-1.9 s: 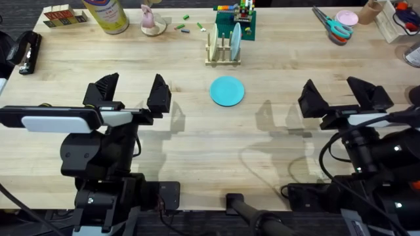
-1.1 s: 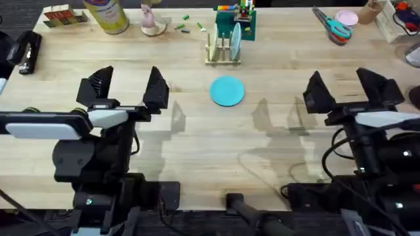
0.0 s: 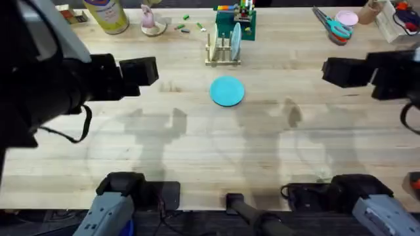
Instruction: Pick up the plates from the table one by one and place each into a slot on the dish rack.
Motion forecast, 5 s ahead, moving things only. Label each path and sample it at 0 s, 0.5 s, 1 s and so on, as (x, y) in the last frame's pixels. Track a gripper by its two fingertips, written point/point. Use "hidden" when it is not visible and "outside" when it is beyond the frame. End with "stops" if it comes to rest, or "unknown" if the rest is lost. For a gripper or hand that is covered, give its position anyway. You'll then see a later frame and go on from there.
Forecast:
robot's left gripper: (100, 66)/(144, 64) (115, 74)/(154, 72) (119, 74)/(157, 71) (174, 57)/(174, 57) (194, 58)/(194, 58) (207, 69)/(207, 69) (214, 82)/(214, 82) (216, 87)/(216, 87) (218, 92)/(218, 92) stops
robot's right gripper: (329, 65)/(371, 63) (312, 73)/(348, 73) (311, 74)/(347, 74) (311, 74)/(347, 74) (311, 74)/(347, 74) (311, 74)/(347, 74) (311, 74)/(347, 74) (311, 74)/(347, 74) (311, 74)/(347, 74) (310, 72)/(346, 72) (290, 57)/(324, 53)

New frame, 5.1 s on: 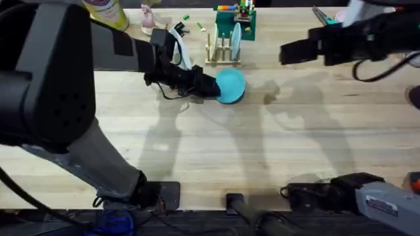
turquoise plate: (230, 86) (230, 86) (230, 86) (229, 85) (228, 85) (229, 84) (238, 78) (264, 51) (288, 27) (290, 24) (272, 20)
robot's left gripper: (219, 92)/(219, 92) (219, 92)/(219, 92) (219, 92)/(219, 92) (219, 92)/(219, 92) (219, 93)/(219, 93) (218, 93)/(218, 93) (213, 90)/(213, 90) (195, 76)/(195, 76) (179, 65)/(179, 65) (160, 66)/(193, 64) (160, 66)/(193, 65)
robot's right gripper: (284, 57)/(316, 52) (251, 62)/(278, 56) (237, 74)/(260, 70) (230, 83)/(251, 78) (235, 82)/(239, 81) (234, 78)/(234, 78) (245, 72)/(245, 72) (275, 45)/(275, 45) (304, 14)/(304, 14) (303, 17)/(303, 17) (283, 8)/(283, 8)

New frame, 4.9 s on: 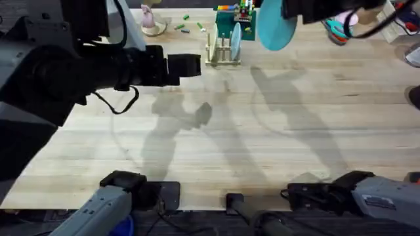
turquoise plate: (277, 21) (252, 14) (244, 14) (244, 12) (240, 19) (236, 24) (234, 28) (231, 36) (229, 41) stops
robot's right gripper: (288, 11)/(288, 11) outside (252, 3)/(252, 3) outside (247, 7)/(247, 7) (244, 12)/(244, 12) (242, 8)/(242, 8) (237, 21)/(237, 21) (235, 29)/(235, 29) (234, 30)/(234, 30) (231, 30)/(237, 29)

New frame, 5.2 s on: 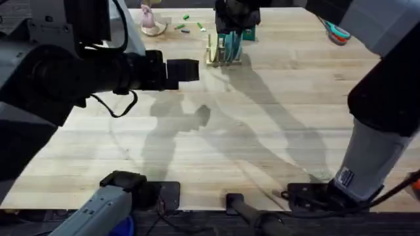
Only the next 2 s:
robot's right gripper: (231, 30)/(237, 29) (229, 24)/(242, 21) (216, 34)/(248, 19) (226, 41)/(258, 25) (258, 51)/(295, 36)

